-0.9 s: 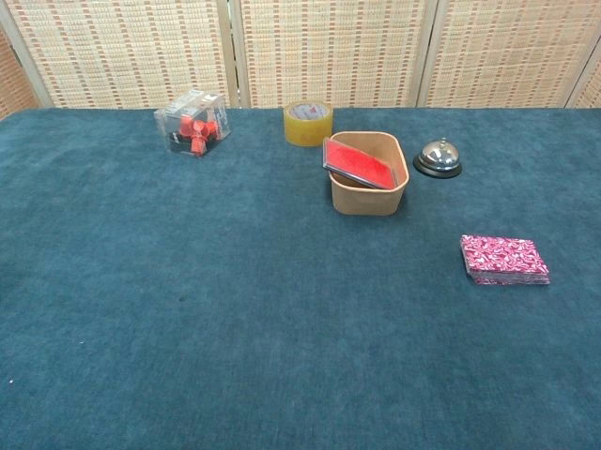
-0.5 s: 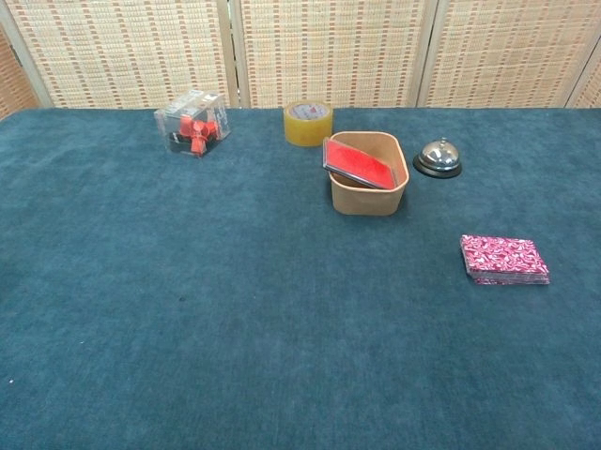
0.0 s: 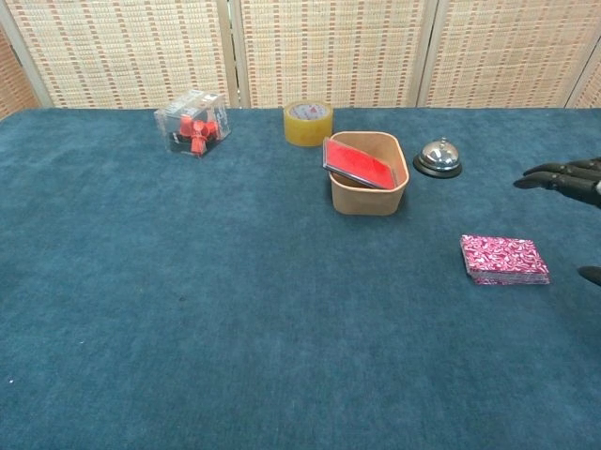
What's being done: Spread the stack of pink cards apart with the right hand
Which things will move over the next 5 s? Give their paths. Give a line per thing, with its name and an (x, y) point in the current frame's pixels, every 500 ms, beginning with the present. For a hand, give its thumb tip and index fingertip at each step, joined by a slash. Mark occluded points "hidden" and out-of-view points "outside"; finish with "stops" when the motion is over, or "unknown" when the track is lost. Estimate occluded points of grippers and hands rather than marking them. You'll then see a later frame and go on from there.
pink card packet: (504, 255) (504, 255) (504, 255) (501, 254) (501, 255) (498, 251) (472, 252) (423, 285) (408, 300) stops
pink card packet: (505, 261) (505, 261) (505, 261) (505, 261) (505, 261) (503, 258) (495, 257) hidden hidden (489, 258) (489, 258)
right robot hand: (578, 271)/(514, 184) (539, 280)/(483, 206) (514, 282)/(468, 229) (513, 278)/(474, 234) (511, 275)/(477, 239) (508, 272)/(475, 234) (483, 274)/(448, 234) (436, 308)/(398, 265) (446, 317)/(387, 252) (501, 288)/(444, 221) (508, 284)/(457, 223)

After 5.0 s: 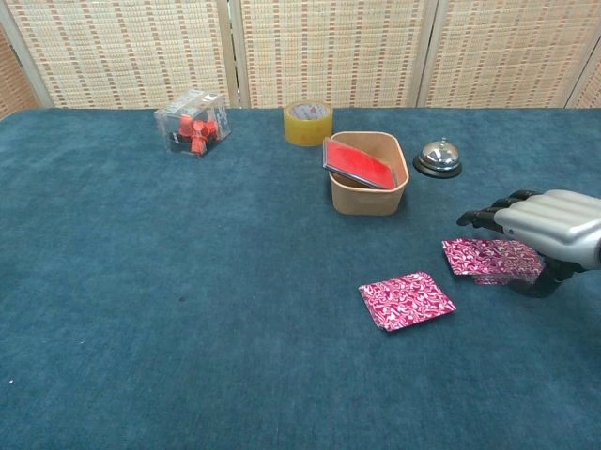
pink card packet: (489, 258) (489, 259) (490, 261) (491, 261) (490, 261) (488, 254) (503, 276) (531, 326) (548, 362) stops
right robot hand: (508, 284)/(457, 223) (501, 280)/(465, 241) (501, 280)/(467, 245) (499, 280)/(468, 246) (498, 279)/(467, 245) (496, 274)/(466, 239) (513, 299)/(472, 259) (543, 352)/(490, 305) (568, 386)/(498, 322) (576, 382)/(484, 294) outside

